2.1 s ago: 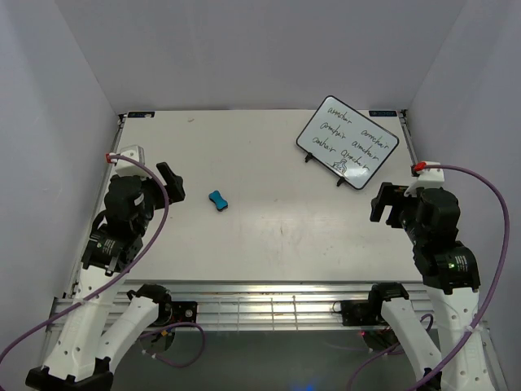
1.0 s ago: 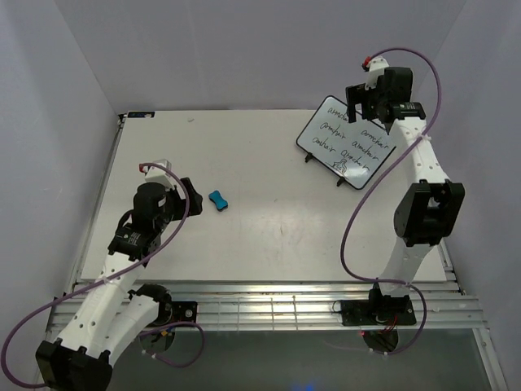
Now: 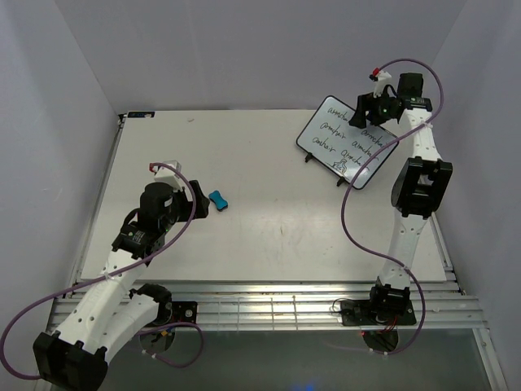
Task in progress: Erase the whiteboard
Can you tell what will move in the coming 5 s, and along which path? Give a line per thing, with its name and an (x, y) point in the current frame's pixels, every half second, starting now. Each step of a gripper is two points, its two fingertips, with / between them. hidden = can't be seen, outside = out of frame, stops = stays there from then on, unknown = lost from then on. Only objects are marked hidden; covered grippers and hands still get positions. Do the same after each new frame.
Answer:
black-framed whiteboard: (347, 143) (346, 143) (346, 143) (344, 143) (341, 143) (338, 142) (344, 128) (336, 144) (312, 200) (309, 210) (304, 217)
robot's left gripper: (181, 202)/(208, 200) (180, 202)/(206, 200) (179, 201)/(206, 199) (179, 201)/(206, 199) (179, 201)/(206, 199) (180, 201)/(206, 199) (179, 200)/(205, 198) (171, 204)/(197, 197) (183, 207)/(208, 199) (202, 213)/(224, 202) (207, 206)/(223, 197)
robot's right gripper: (351, 123)/(366, 118) (352, 123)/(363, 119) (354, 122)/(361, 119) (349, 130)/(355, 127) (348, 130)/(352, 128) (344, 128)/(344, 127) (352, 115)/(353, 115) (335, 132)/(335, 132) (318, 194)/(319, 194) (315, 200)/(316, 200) (309, 207)/(309, 207)

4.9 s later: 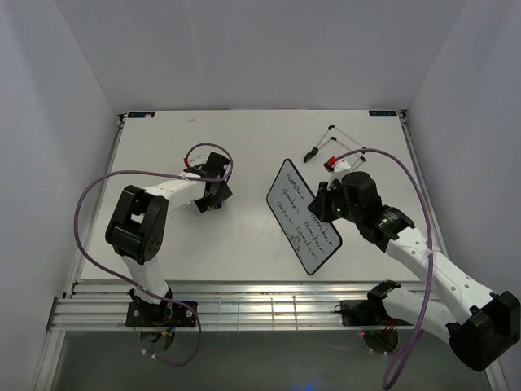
black-framed whiteboard: (304, 217) (300, 220) stops
blue eraser: (215, 200) (211, 201) (211, 201) (211, 201) (211, 201) (213, 201) (240, 187) (272, 191) (271, 186) (283, 186) (295, 197)
robot's left gripper: (207, 207)/(223, 198) (202, 205)/(222, 194) (203, 196)/(219, 186) (202, 202)/(216, 194) (203, 203)/(215, 195) (205, 204)/(212, 200) (231, 191)/(238, 189) (270, 191)/(277, 193) (266, 186)/(273, 186) (281, 187)/(288, 188) (294, 198)/(301, 200)
robot's right gripper: (309, 206)/(310, 205) (306, 208)/(307, 208) (304, 209)/(305, 209) (303, 209)/(304, 209) (303, 210)/(304, 209) (303, 210)/(303, 210) (302, 211)/(303, 210) (300, 212)/(301, 212) (300, 214)/(301, 214) (303, 212)/(304, 211) (302, 210)/(303, 210)

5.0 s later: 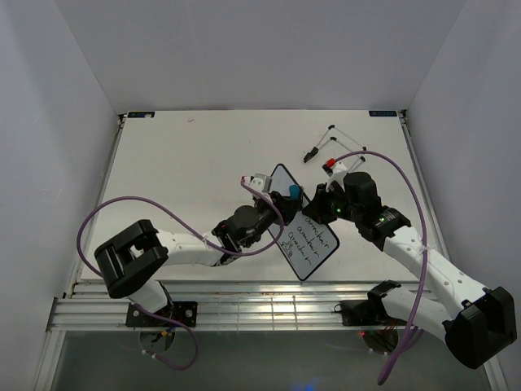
black-framed whiteboard: (299, 222) (296, 223) (300, 221) (300, 220) (300, 219) (302, 217) (300, 218) (299, 218) (299, 218) (300, 216) (298, 212)
blue eraser: (296, 197) (267, 184) (288, 195) (279, 199) (272, 200) (291, 209) (291, 213) (271, 209) (268, 210) (275, 215) (286, 222)
robot's left gripper: (294, 198)/(301, 200) (265, 186)/(273, 185) (288, 197)/(295, 198) (277, 201)/(283, 201) (265, 200)/(271, 199) (294, 212)/(301, 214) (290, 213)/(296, 214) (267, 212)/(273, 211) (268, 212)/(274, 211) (277, 218)/(283, 217) (289, 226)/(295, 228)
robot's right gripper: (302, 210)/(303, 210) (301, 212)/(302, 212) (304, 209)/(304, 209) (302, 209)/(303, 209) (302, 209)/(303, 209) (305, 206)/(306, 206) (303, 208)/(304, 208) (303, 207)/(304, 207) (303, 207)/(304, 207) (303, 205)/(304, 205) (301, 200)/(302, 200)

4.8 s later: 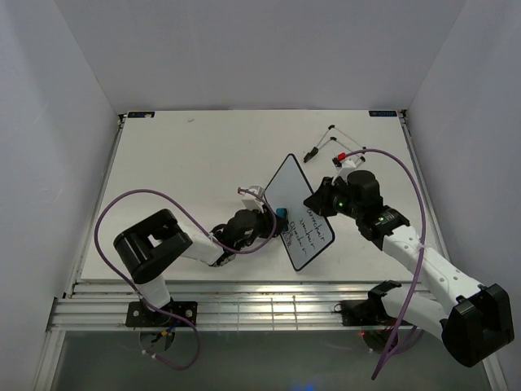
black-framed whiteboard: (300, 213) (297, 211) (287, 216) (288, 220) (292, 223) (295, 223) (296, 222) (296, 221) (296, 221) (296, 221) (296, 216)
blue eraser: (282, 219) (291, 226) (302, 242) (292, 227) (283, 211) (290, 214) (299, 221) (303, 227) (308, 234) (316, 248) (309, 262)
robot's left gripper: (283, 221)/(289, 222) (292, 228)/(297, 230) (305, 245)/(310, 250) (298, 227)/(305, 231) (273, 208)/(281, 209) (294, 219)/(300, 220) (297, 223)/(304, 224) (299, 227)/(306, 228) (305, 236)/(311, 238) (311, 247)/(318, 251) (315, 266)/(322, 271)
robot's right gripper: (302, 202)/(304, 202) (300, 200)/(302, 199) (295, 201)/(296, 201) (295, 202)/(296, 202) (299, 213)/(300, 213) (303, 210)/(304, 211) stops

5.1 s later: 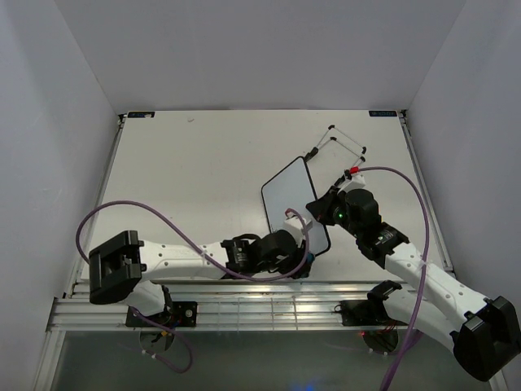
blue eraser: (306, 264) (293, 247) (293, 243) (302, 252) (291, 251) (279, 250) (288, 250) (282, 243) (270, 233) (269, 228) (275, 226)
robot's left gripper: (302, 263)/(309, 267) (281, 241)/(288, 243) (290, 242)/(297, 244) (302, 248)/(307, 253) (289, 253)/(295, 256) (272, 253)/(279, 253) (289, 251)/(296, 253) (301, 257)/(306, 260) (276, 239)/(282, 240) (266, 228)/(273, 227) (272, 229)/(279, 228)

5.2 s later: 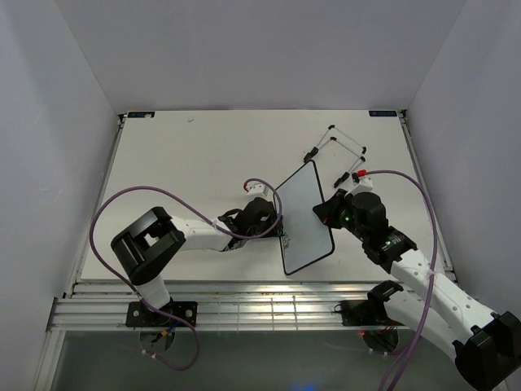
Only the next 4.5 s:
black-framed whiteboard: (304, 218) (310, 215) (309, 215) (299, 219) (299, 221) (299, 219) (300, 218) (301, 214) (304, 198) (303, 191)
blue eraser: (278, 226) (286, 228) (289, 238) (264, 233) (266, 232) (274, 232) (281, 232) (287, 232) (286, 237) (278, 231)
robot's left gripper: (276, 228)/(283, 227) (285, 230)/(292, 230) (294, 244)/(300, 246) (260, 236)/(267, 235) (264, 233)/(271, 233) (267, 231)/(274, 232) (281, 229)/(288, 231) (285, 234)/(292, 235) (283, 240)/(290, 240) (275, 232)/(282, 231)
robot's right gripper: (314, 207)/(314, 207) (321, 206)/(322, 206) (322, 205)/(322, 205) (310, 207)/(311, 207) (308, 207)/(309, 207) (309, 207)/(309, 207) (308, 204)/(308, 205) (312, 202)/(313, 202) (317, 188)/(317, 189) (317, 184)/(318, 184)

